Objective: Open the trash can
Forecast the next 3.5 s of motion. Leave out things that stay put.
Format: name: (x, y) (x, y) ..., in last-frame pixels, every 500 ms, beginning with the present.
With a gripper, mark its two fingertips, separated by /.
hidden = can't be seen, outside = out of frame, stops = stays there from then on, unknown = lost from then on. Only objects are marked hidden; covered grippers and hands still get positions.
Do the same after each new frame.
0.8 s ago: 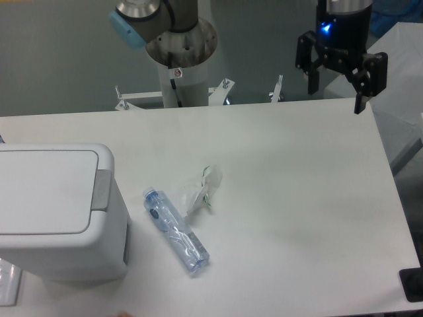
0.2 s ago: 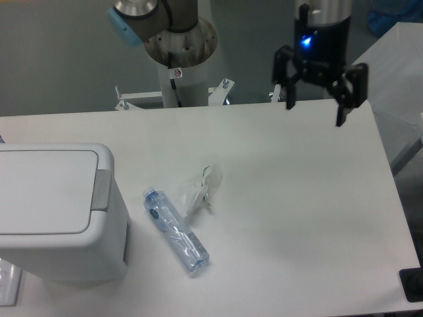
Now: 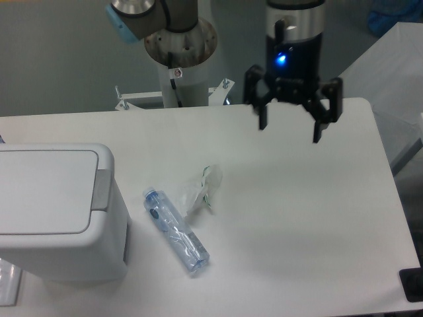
gripper: (311, 139)/(260, 127) (242, 178)/(187, 175) (187, 189)/(134, 187) (165, 195)/(112, 193) (158, 198)/(106, 196) stops

